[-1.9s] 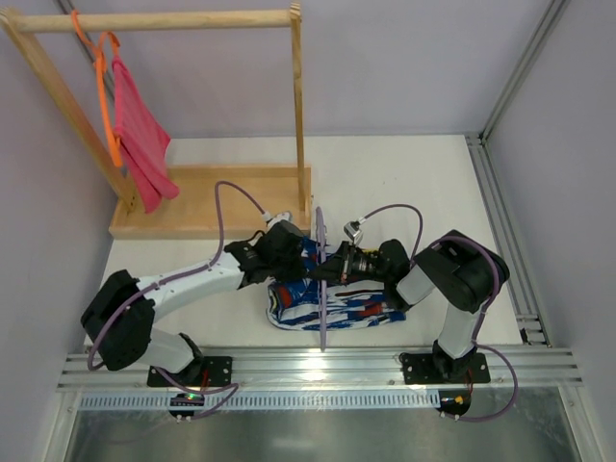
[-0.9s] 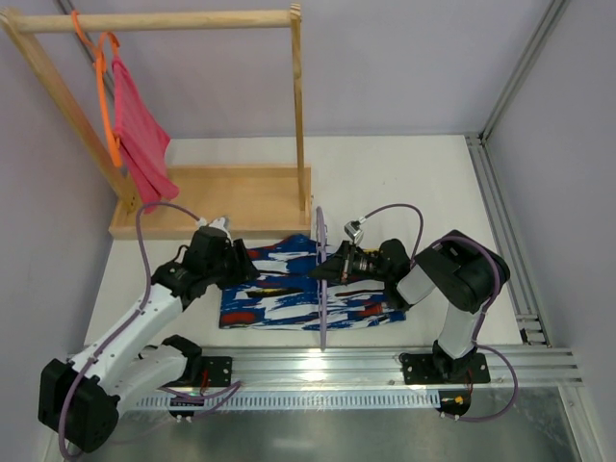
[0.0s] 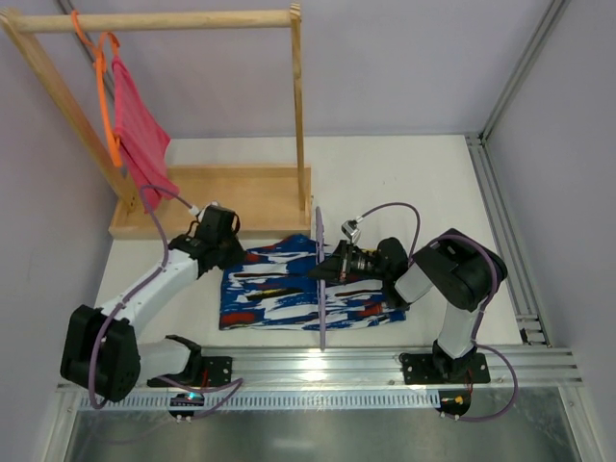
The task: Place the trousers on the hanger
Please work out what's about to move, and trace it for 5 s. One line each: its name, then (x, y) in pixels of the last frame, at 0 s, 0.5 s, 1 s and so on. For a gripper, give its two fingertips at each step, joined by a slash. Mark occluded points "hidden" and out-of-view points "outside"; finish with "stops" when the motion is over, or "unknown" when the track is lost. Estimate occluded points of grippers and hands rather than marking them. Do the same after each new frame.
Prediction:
blue patterned trousers: (306, 288) (306, 288) (306, 288) (306, 288) (306, 288) (306, 288) (310, 288) (318, 288) (325, 289) (333, 289) (331, 288)
robot's left gripper: (243, 258)/(243, 258) (223, 264)/(228, 261) (237, 302)/(239, 301) (215, 274)/(239, 258) (216, 279)/(229, 258) (223, 275)/(233, 257) (228, 269)/(231, 264) (245, 249)/(245, 249) (310, 273)/(310, 273) (309, 275)/(317, 273) (276, 237)/(293, 232)

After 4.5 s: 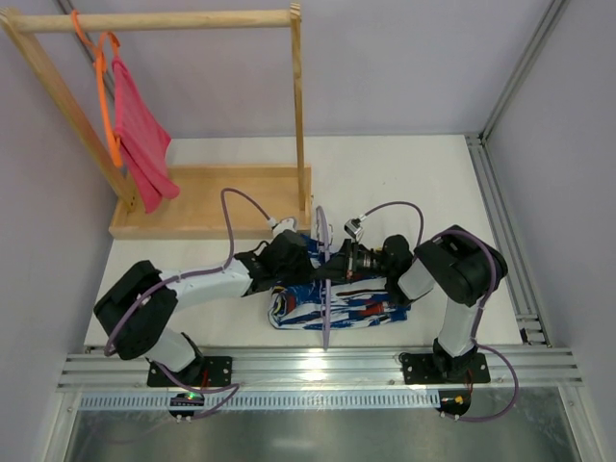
robot's left gripper: (308, 275)/(317, 273) (276, 237)/(293, 231) (307, 276)/(307, 276) (317, 276)/(323, 275) (296, 264)/(299, 263) (315, 302)/(315, 302) (308, 273)/(319, 272) (306, 266)/(320, 265) (315, 260)/(329, 259) (316, 255)/(330, 253) (316, 253)/(329, 252)

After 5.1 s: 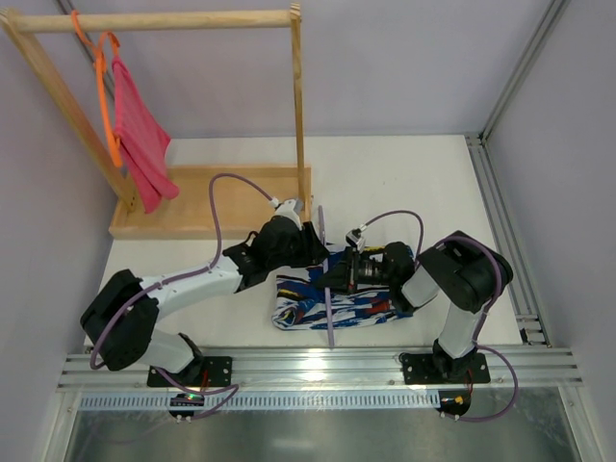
robot's left gripper: (314, 253)/(327, 252) (314, 253)/(325, 252) (311, 254)/(325, 252) (313, 257)/(329, 257) (323, 259)/(340, 260) (323, 259)/(340, 260) (318, 267)/(336, 269) (318, 266)/(336, 267) (314, 267)/(333, 268) stops
robot's right gripper: (315, 283)/(316, 287) (328, 283)/(328, 288) (329, 281)/(331, 287) (328, 277)/(330, 283) (330, 276)/(331, 281) (330, 268)/(331, 271) (327, 272)/(329, 275) (323, 272)/(326, 275) (321, 274)/(324, 276) stops

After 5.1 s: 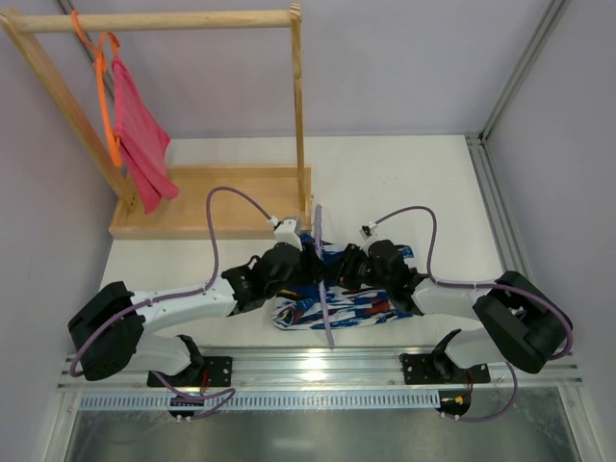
blue patterned trousers: (340, 285) (340, 285) (340, 285) (343, 284) (349, 282) (360, 281) (369, 280) stops
lilac hanger: (322, 275) (318, 275) (316, 276) (314, 275) (314, 273) (315, 273) (308, 283) (297, 293) (296, 295) (303, 289) (305, 284)
robot's left gripper: (313, 266)/(326, 267) (316, 268)/(318, 268) (312, 268)/(315, 268) (306, 271)/(309, 271) (298, 272)/(300, 272) (303, 272)/(305, 273) (287, 284)/(288, 284) (276, 289)/(277, 289) (272, 296)/(274, 296) (284, 288)/(285, 288) (284, 282)/(285, 282)
robot's right gripper: (317, 274)/(321, 276) (317, 273)/(326, 278) (311, 272)/(321, 277) (312, 274)/(312, 274) (334, 266)/(335, 266) (342, 259)/(343, 259) (363, 243)/(364, 243) (354, 269)/(354, 269) (340, 262)/(357, 267) (338, 267)/(358, 279) (334, 283)/(336, 284)

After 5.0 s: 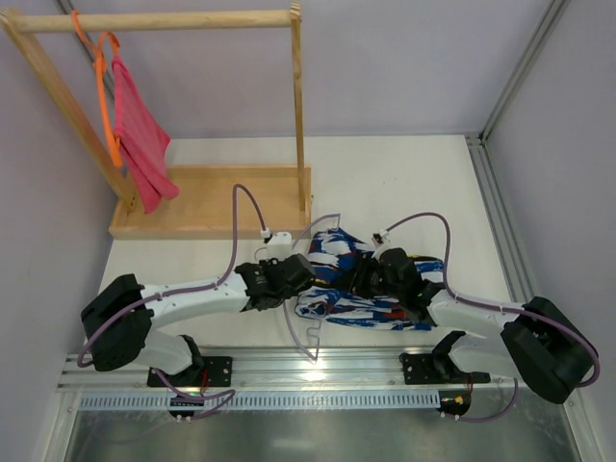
blue patterned trousers: (367, 284) (359, 285) (336, 288) (329, 287) (334, 287) (335, 287) (334, 288) (337, 288) stops
lilac hanger: (305, 284) (296, 283) (272, 292) (273, 289) (277, 292) (278, 294) (279, 296) (280, 296) (281, 296) (284, 295) (290, 295)
robot's left gripper: (284, 282)/(285, 282) (285, 289)/(286, 288) (252, 301)/(253, 300) (252, 301)/(253, 301) (256, 306)/(257, 306) (260, 308)/(260, 308) (261, 310)/(262, 310) (260, 311)/(261, 311) (262, 310)/(263, 310) (262, 309)/(263, 309) (270, 306)/(271, 306)
robot's right gripper: (332, 283)/(336, 284) (360, 283)/(361, 283) (311, 287)/(311, 286) (269, 273)/(270, 273) (336, 285)/(337, 285) (334, 293)/(355, 292) (322, 264)/(339, 267) (334, 257)/(334, 257) (325, 244)/(335, 249) (334, 242)/(335, 243) (328, 273)/(344, 275)

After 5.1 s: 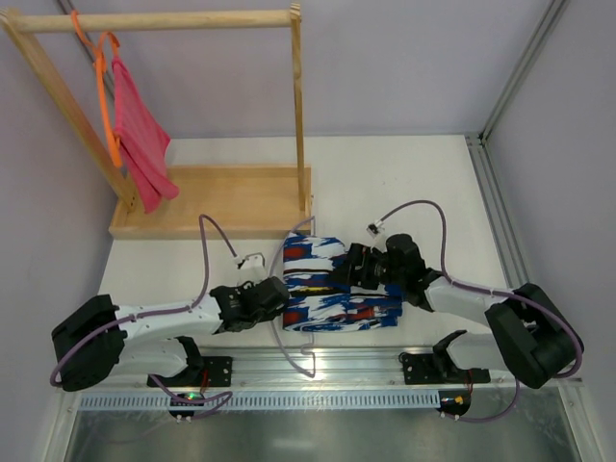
blue patterned trousers: (340, 284) (329, 285) (319, 285) (316, 284) (323, 282) (328, 280) (333, 279) (339, 281) stops
lilac hanger: (291, 295) (282, 294) (274, 293) (269, 294) (274, 295) (282, 292) (289, 288) stops
robot's left gripper: (272, 306)/(272, 306) (260, 303)/(261, 302) (246, 300)/(246, 300) (248, 311)/(248, 311) (254, 309)/(254, 309) (261, 306)/(261, 306) (270, 300)/(271, 299) stops
robot's right gripper: (326, 278)/(344, 281) (300, 286)/(300, 286) (259, 275)/(259, 274) (276, 280)/(276, 279) (336, 282)/(337, 282) (345, 284)/(345, 284) (339, 278)/(340, 277) (368, 286)/(372, 286) (379, 260)/(387, 261) (354, 297)/(358, 298) (295, 297)/(297, 296)

